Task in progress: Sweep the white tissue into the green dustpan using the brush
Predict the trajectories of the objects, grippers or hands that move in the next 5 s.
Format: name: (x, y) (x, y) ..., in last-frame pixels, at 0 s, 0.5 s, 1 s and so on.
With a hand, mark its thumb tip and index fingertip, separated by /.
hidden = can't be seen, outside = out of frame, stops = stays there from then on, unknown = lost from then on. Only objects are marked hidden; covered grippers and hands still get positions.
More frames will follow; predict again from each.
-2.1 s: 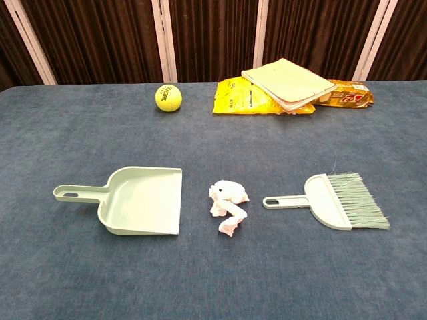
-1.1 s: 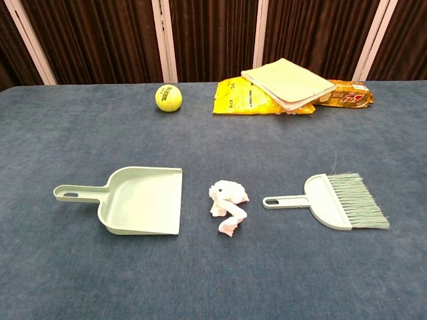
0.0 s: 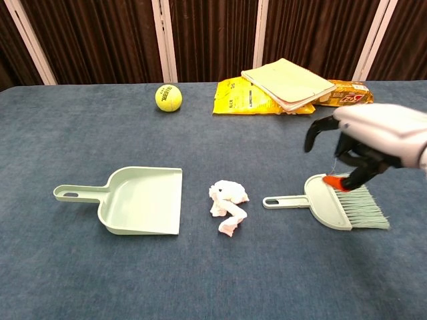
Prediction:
green hand brush: (333, 201) (333, 201) (333, 201) (335, 202) (339, 206) (333, 190) (328, 175) (330, 173) (330, 176) (330, 179) (331, 181)
left robot hand: outside outside outside outside outside outside outside (17, 190)/(52, 138) (55, 192)/(68, 171) (58, 198)/(73, 174) (67, 204)/(79, 185)
right robot hand: (325, 179)/(308, 149) (300, 202)/(285, 174) (295, 213)/(282, 186) (303, 213)/(294, 192) (310, 215)/(305, 198) (309, 189)/(304, 172) (311, 168)/(306, 150) (316, 164)/(312, 145) (317, 168)/(312, 148) (315, 171)/(311, 151) (314, 173)/(310, 155)

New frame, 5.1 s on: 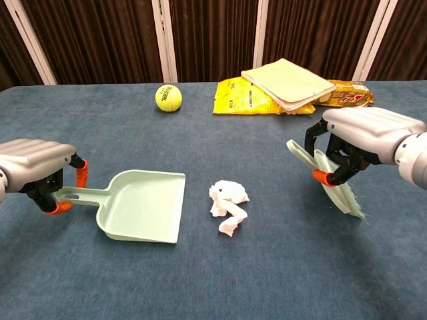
green dustpan: (132, 205) (152, 201) (167, 205) (174, 209) (191, 215) (187, 215) (182, 208) (183, 207) (186, 210) stops
green hand brush: (331, 181) (326, 182) (310, 189) (273, 194) (228, 195) (230, 149) (265, 171) (242, 200) (199, 203) (182, 172) (199, 137)
crumpled white tissue: (228, 205) (228, 205) (230, 206) (231, 210) (220, 224) (199, 224) (194, 218) (195, 217) (187, 220) (174, 221) (174, 221)
left robot hand: (69, 205)/(81, 187) (88, 195)/(98, 177) (103, 196)/(113, 179) (111, 202)/(121, 185) (128, 209)/(137, 191) (125, 208)/(134, 190) (119, 203)/(128, 185) (121, 205)/(129, 186) (125, 211)/(132, 191) (126, 211)/(134, 192) (122, 210)/(133, 181)
right robot hand: (314, 173)/(310, 155) (311, 175)/(306, 155) (297, 182)/(291, 160) (260, 186)/(253, 164) (215, 184)/(209, 162) (222, 137)/(218, 122) (256, 159)/(251, 144) (232, 188)/(228, 171) (187, 191)/(186, 172) (171, 159)/(170, 143) (191, 126)/(189, 110)

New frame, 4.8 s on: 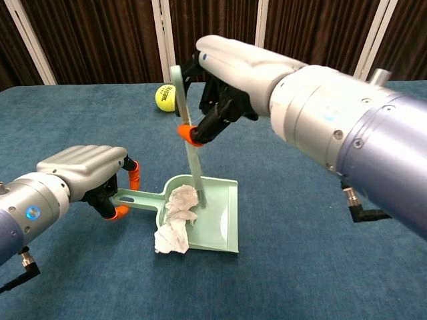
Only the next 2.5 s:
green dustpan: (188, 212) (181, 213) stops
green hand brush: (189, 139) (214, 133) (249, 125) (304, 116) (324, 127) (288, 151)
left robot hand: (127, 209)/(135, 190) (114, 210)/(130, 168) (92, 193)/(114, 141) (55, 168)/(80, 114) (17, 143)/(43, 88) (0, 123)/(25, 68)
right robot hand: (181, 129)/(179, 113) (207, 122)/(204, 106) (244, 113)/(240, 97) (302, 102)/(299, 89) (358, 94)/(348, 63) (375, 95)/(354, 35)

